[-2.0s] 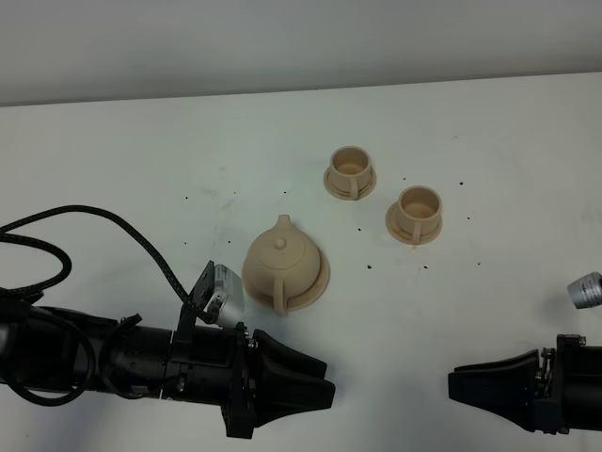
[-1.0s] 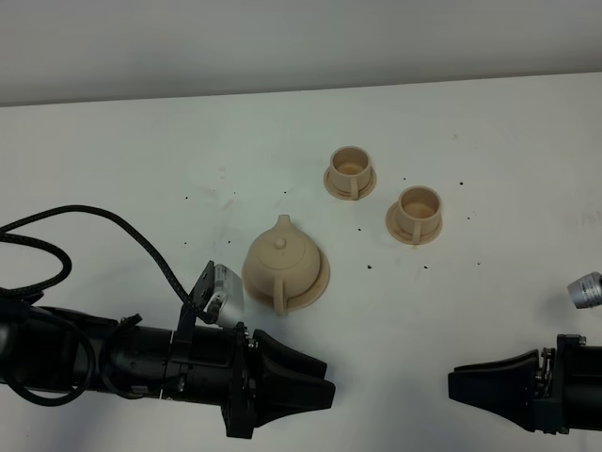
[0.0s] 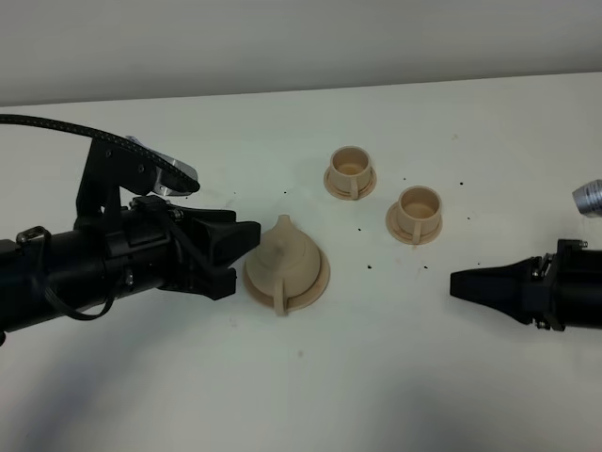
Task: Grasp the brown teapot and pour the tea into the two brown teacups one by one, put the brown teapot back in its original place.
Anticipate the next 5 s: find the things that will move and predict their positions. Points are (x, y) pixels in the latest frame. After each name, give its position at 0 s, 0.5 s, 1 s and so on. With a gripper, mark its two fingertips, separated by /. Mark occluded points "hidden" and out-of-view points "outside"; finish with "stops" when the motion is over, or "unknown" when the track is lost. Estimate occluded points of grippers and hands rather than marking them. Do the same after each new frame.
left gripper: (235, 219)/(259, 234) (222, 218)/(247, 230) (208, 216)/(234, 225) (198, 219)/(225, 227) (205, 256)/(230, 271) (179, 270)/(199, 304) (236, 296)/(264, 306) (258, 293)/(286, 296) (258, 289)/(284, 291) (257, 295)/(282, 297) (264, 297)/(289, 300)

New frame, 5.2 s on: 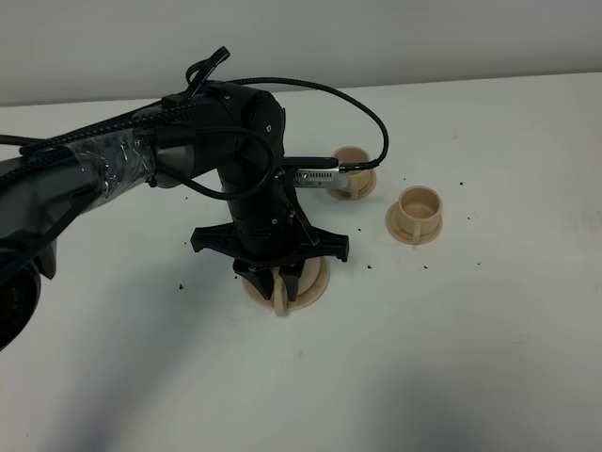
brown teapot: (281, 263) (283, 263) (285, 263) (283, 255) (280, 248) (278, 240) (278, 236) (282, 250) (284, 256) (283, 262) (282, 265)
left gripper: (267, 298)/(292, 300) (269, 298)/(289, 300) (271, 299)/(285, 300) (263, 284)/(277, 286) (255, 269)/(269, 271) (250, 260)/(264, 263) (248, 254)/(263, 258) (254, 266)/(269, 270) (256, 275)/(270, 278) (251, 289)/(269, 293) (245, 298)/(274, 304)

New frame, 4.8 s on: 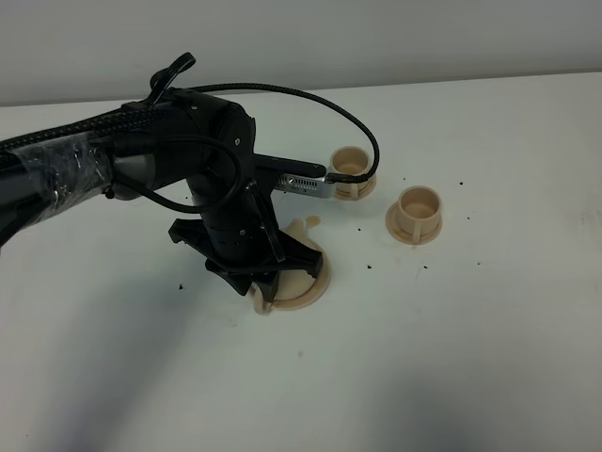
left gripper: (243, 295)/(269, 301) (245, 297)/(276, 304) (236, 282)/(265, 286) (250, 285)/(278, 289) (251, 289)/(277, 293) (253, 290)/(274, 293) (255, 290)/(272, 293) (258, 284)/(273, 287) stops

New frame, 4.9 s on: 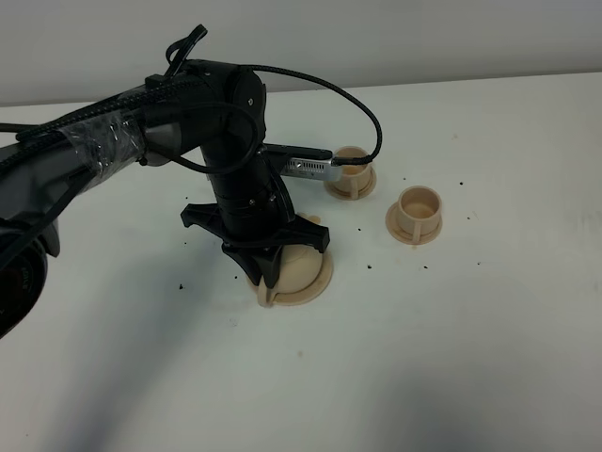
brown teapot: (285, 260) (285, 260) (285, 259) (285, 258) (285, 257) (286, 253) (298, 232) (309, 211) (320, 187) (325, 180) (332, 176)
left gripper: (257, 284)/(271, 287) (253, 284)/(273, 288) (251, 285)/(274, 289) (253, 285)/(273, 289) (255, 285)/(272, 288) (257, 281)/(271, 284) (262, 257)/(274, 262) (267, 233)/(277, 240) (270, 204)/(278, 213) (275, 189)/(282, 200) (284, 179)/(289, 190)

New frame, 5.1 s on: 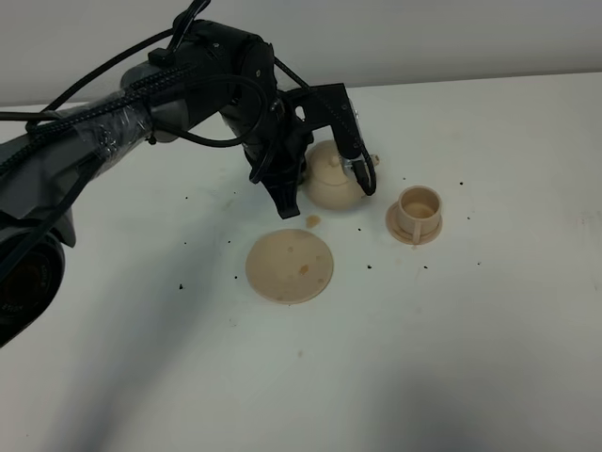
brown teapot: (334, 175) (343, 177) (353, 180) (358, 180) (359, 178) (364, 178) (369, 174) (376, 155) (376, 152) (379, 153) (381, 153)
left gripper: (286, 176)/(291, 187) (296, 175)/(300, 187) (307, 174)/(309, 186) (312, 171)/(313, 183) (313, 166)/(314, 178) (318, 164)/(319, 177) (324, 160)/(325, 172) (330, 141)/(331, 153) (334, 130)/(333, 142) (341, 124)/(338, 136) (346, 120)/(342, 131)

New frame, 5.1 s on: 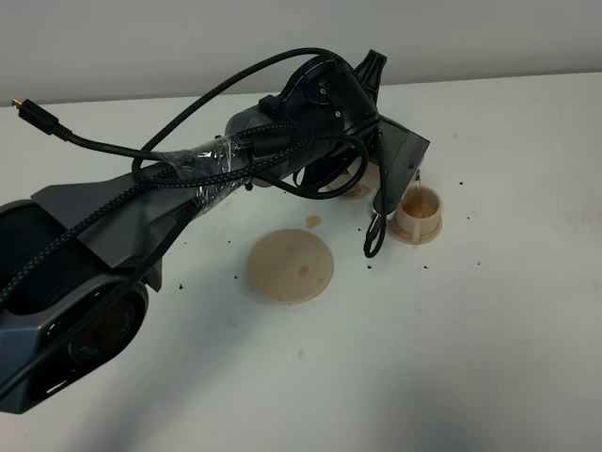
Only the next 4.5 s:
left gripper: (347, 119)/(343, 130) (349, 116)/(343, 128) (352, 114)/(345, 125) (355, 111)/(348, 122) (359, 109)/(351, 120) (364, 107)/(355, 117) (366, 106)/(357, 115) (366, 106)/(357, 114) (366, 105)/(357, 114) (363, 115)/(355, 125)

